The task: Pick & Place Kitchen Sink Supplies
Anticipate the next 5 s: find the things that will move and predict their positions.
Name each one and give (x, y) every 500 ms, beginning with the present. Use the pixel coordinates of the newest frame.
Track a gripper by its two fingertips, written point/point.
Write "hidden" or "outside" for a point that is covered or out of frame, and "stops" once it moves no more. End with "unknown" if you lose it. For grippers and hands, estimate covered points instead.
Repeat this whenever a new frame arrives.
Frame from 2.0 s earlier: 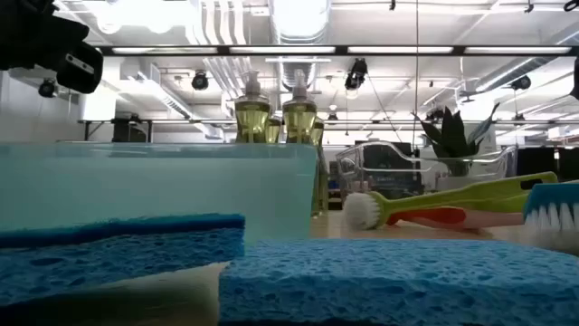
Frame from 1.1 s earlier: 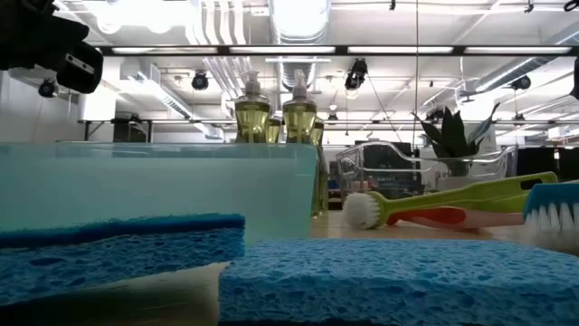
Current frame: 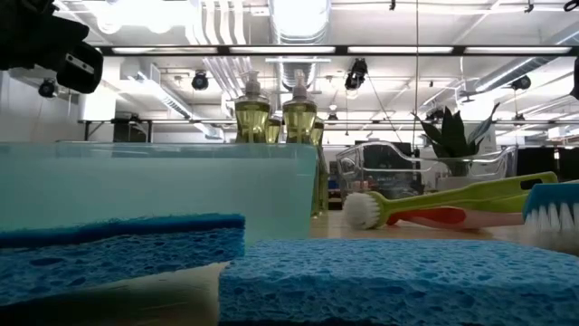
robot's right gripper: outside outside outside (441, 72)/(441, 72) (436, 65)/(436, 65) (412, 47)/(413, 64) (343, 67)/(358, 84) (300, 100)/(317, 110) (293, 111)/(310, 119) (291, 115)/(309, 124) (285, 127)/(302, 136)

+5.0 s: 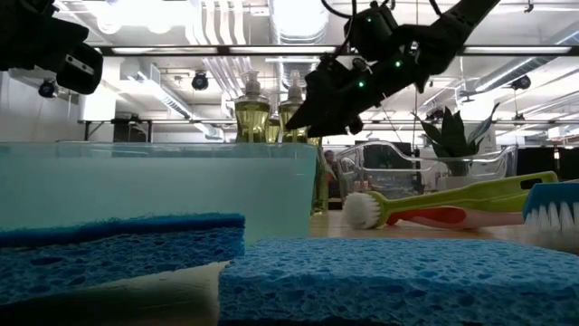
yellow soap pump bottle: (297, 150) (296, 150) (295, 150) (297, 127) (302, 93) (296, 55) (275, 46) (257, 82) (253, 108) (255, 117) (257, 125)
robot's right gripper: (286, 126)/(302, 135) (278, 118)/(294, 128) (279, 117)/(291, 124) (281, 99)/(293, 107) (296, 50)/(307, 63) (293, 2)/(301, 24) outside/(278, 4) (246, 26)/(261, 49) (233, 65)/(252, 82) (236, 75)/(257, 93) (234, 66)/(258, 88)

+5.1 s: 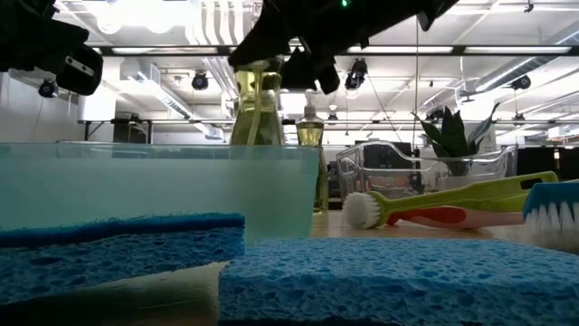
yellow soap pump bottle: (310, 158) (310, 158) (310, 158) (310, 158) (310, 158) (310, 158) (310, 158) (310, 158) (309, 157) (314, 143) (321, 126)
robot's right gripper: (232, 59)/(256, 82) (227, 11)/(249, 39) outside/(243, 3) (270, 12)/(289, 26) (317, 66)/(339, 71) (322, 105)/(341, 110) (321, 108)/(337, 115) (312, 125)/(328, 131) (295, 136)/(311, 140) (296, 133)/(308, 136) (304, 107)/(316, 111)

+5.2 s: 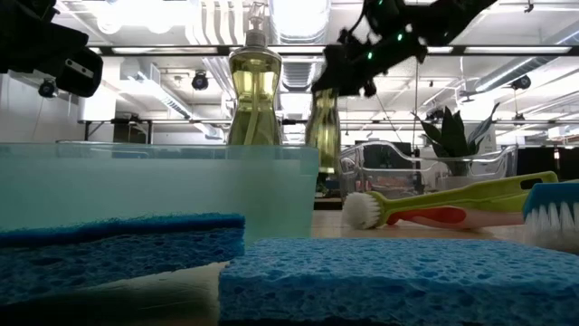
yellow soap pump bottle: (324, 119) (329, 53) (349, 10) (371, 1) (281, 4) (248, 19) (252, 44) (255, 64) (252, 83) (249, 101) (248, 109)
robot's right gripper: (312, 87)/(322, 93) (320, 14)/(328, 28) outside outside outside outside outside outside/(241, 12) (242, 32)/(248, 53) (226, 36)/(236, 60) (217, 9)/(234, 49)

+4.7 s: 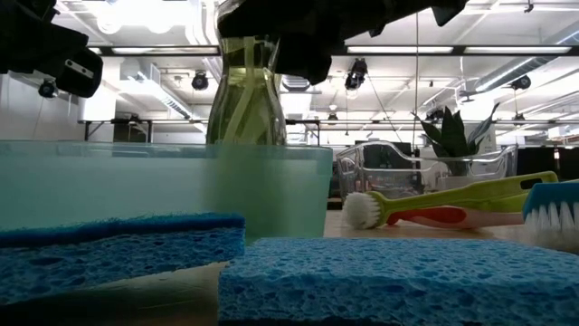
robot's right gripper: (224, 31)/(237, 64) outside/(233, 37) outside outside outside outside (392, 2)/(401, 28) (428, 101)/(424, 111) (447, 162)/(435, 165) (461, 195)/(449, 194) (446, 190)/(444, 191)

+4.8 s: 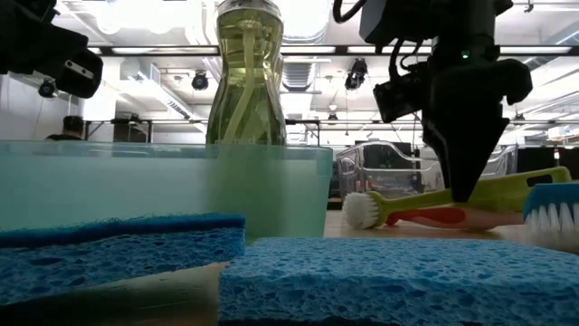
green dish brush with white bristles: (453, 197) (453, 197) (453, 198) (452, 199) (452, 185) (436, 125) (424, 100) (414, 129) (414, 160) (409, 184) (407, 199)
robot's right gripper: (457, 198)/(452, 198) (432, 177)/(431, 177) (444, 182)/(441, 185) (461, 201)/(457, 202) (465, 190)/(465, 190) (445, 116)/(445, 116) (436, 101)/(436, 101) (428, 129)/(428, 129) (430, 160)/(429, 160) (419, 186)/(417, 186) (413, 184)/(410, 183)

